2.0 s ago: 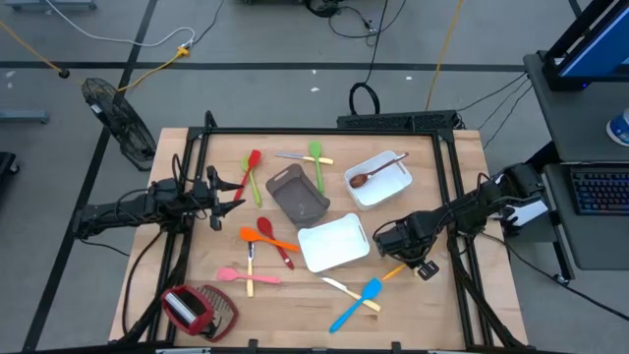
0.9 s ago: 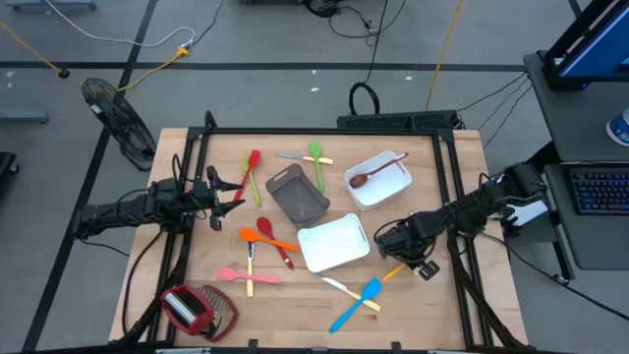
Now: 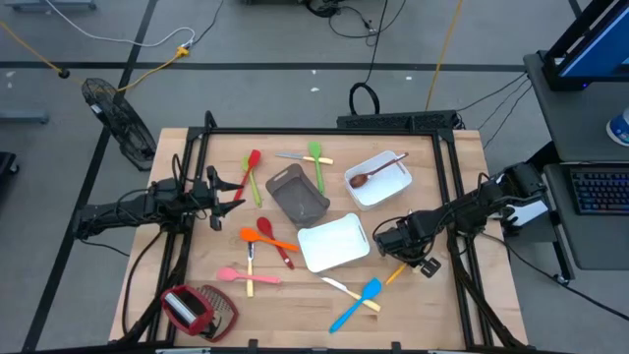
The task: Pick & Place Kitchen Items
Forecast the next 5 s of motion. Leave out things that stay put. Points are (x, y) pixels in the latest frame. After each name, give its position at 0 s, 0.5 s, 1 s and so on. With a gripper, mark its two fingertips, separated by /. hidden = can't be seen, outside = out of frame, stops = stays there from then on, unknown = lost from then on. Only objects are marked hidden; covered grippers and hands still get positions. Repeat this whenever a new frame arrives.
yellow spatula: (407, 263) (406, 261) (399, 251) (392, 241) (381, 208) (366, 164) (361, 170) (357, 189) (336, 223) (348, 250) (345, 244)
robot's right gripper: (408, 263)/(409, 264) (404, 259)/(405, 260) (400, 255)/(402, 256) (389, 238)/(390, 239) (376, 206)/(376, 207) (360, 162)/(360, 163) (354, 171)/(354, 171) (350, 191)/(350, 192) (331, 225)/(331, 226) (342, 252)/(343, 253) (338, 245)/(338, 246)

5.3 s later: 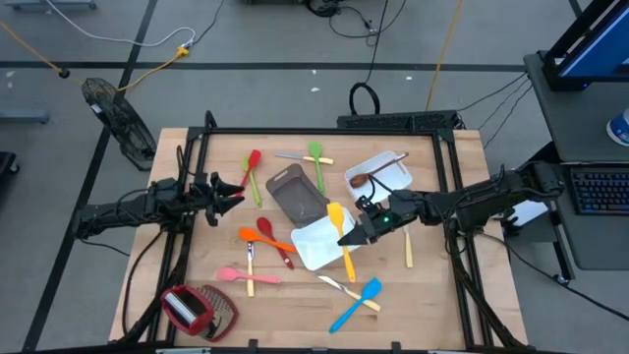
yellow spatula: (343, 241) (344, 242) (341, 231) (338, 210) (335, 186) (351, 186) hidden (346, 198) (344, 203) (341, 214) (342, 215)
robot's right gripper: (337, 243)/(337, 244) (337, 243)/(338, 244) (334, 232)/(335, 233) (333, 213)/(333, 213) (331, 191)/(331, 191) (349, 195)/(349, 194) (349, 216)/(349, 216) (347, 194)/(347, 193) (342, 196)/(342, 196) (341, 210)/(340, 209) (341, 210)/(340, 210)

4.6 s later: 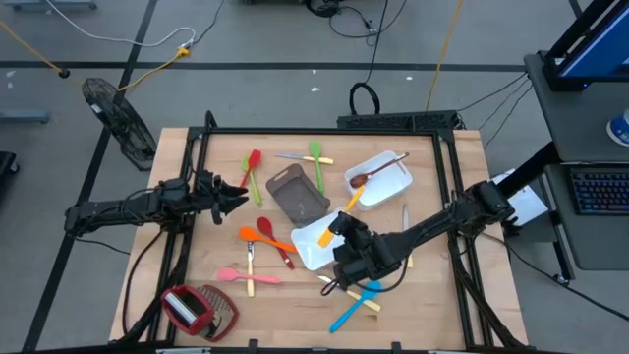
robot's right gripper: (341, 211)/(340, 211) (340, 210)/(339, 210) (339, 211)/(337, 211) (337, 214)/(337, 214) (337, 213)/(337, 212) (340, 210)/(339, 209) (340, 210)/(340, 209) (344, 217)/(342, 215) (346, 220)/(342, 217) (347, 221)/(341, 216) (354, 216)/(348, 211)

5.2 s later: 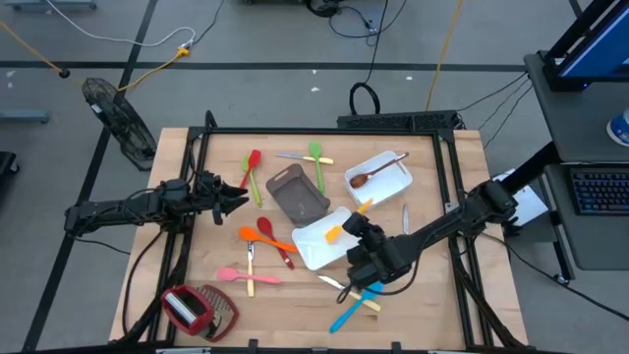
robot's right gripper: (360, 219)/(353, 213) (377, 221)/(376, 215) (385, 218)/(385, 218) (373, 279)/(373, 278) (386, 297)/(386, 296) (382, 308)/(387, 301) (382, 288)/(389, 287) (379, 284)/(386, 284) (376, 283)/(383, 283) (371, 287)/(378, 287) (372, 287)/(376, 288)

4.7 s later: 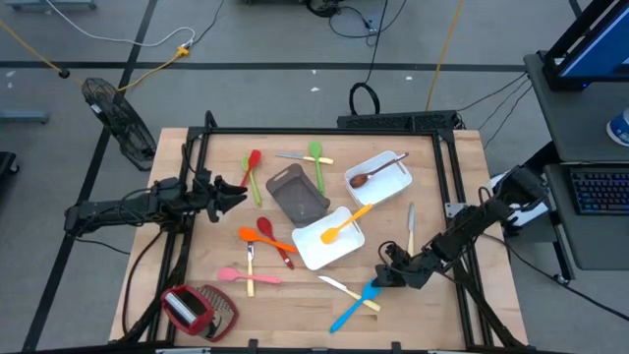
blue spatula: (357, 305) (357, 304) (356, 297) (352, 269) (348, 246) (347, 246) (347, 248) (347, 249) (346, 245) (345, 241) (349, 231)
robot's left gripper: (248, 190)/(248, 197) (248, 190)/(248, 197) (247, 187)/(246, 194) (245, 190)/(240, 195) (251, 193)/(246, 199) (284, 208)/(280, 217) (321, 236)/(319, 245) (339, 251)/(337, 259) (340, 251)/(339, 259) (336, 256)/(336, 257) (340, 252)/(340, 252)
robot's right gripper: (371, 287)/(377, 288) (373, 288)/(374, 288) (372, 275)/(372, 275) (378, 246)/(378, 246) (379, 231)/(379, 231) (376, 229)/(376, 229) (377, 232)/(377, 232) (377, 232)/(377, 232) (375, 227)/(375, 227) (374, 226)/(374, 225) (386, 218)/(382, 214)

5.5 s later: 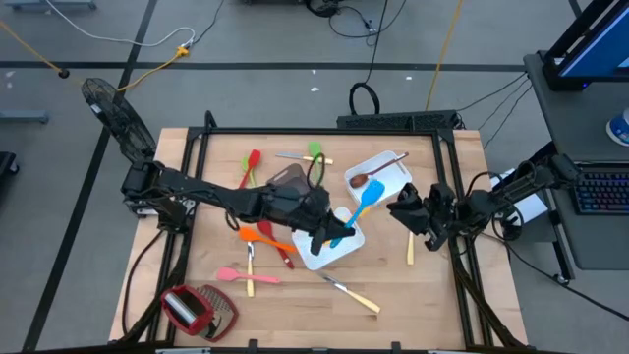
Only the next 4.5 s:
blue spatula: (358, 212) (352, 196) (345, 180) (344, 175) (347, 177) (349, 179) (352, 182) stops
robot's left gripper: (355, 232)/(355, 233) (356, 198)/(357, 199) (351, 190)/(352, 191) (356, 201)/(356, 202) (357, 195)/(357, 195) (357, 194)/(357, 194) (359, 200)/(359, 201) (359, 201)/(360, 201) (359, 204)/(359, 205) (359, 208)/(359, 209)
robot's right gripper: (391, 211)/(388, 206) (386, 196)/(385, 189) (372, 208)/(368, 195) (361, 216)/(355, 201) (352, 223)/(344, 206) (349, 224)/(341, 207) (340, 223)/(333, 207) (338, 221)/(336, 215) stops

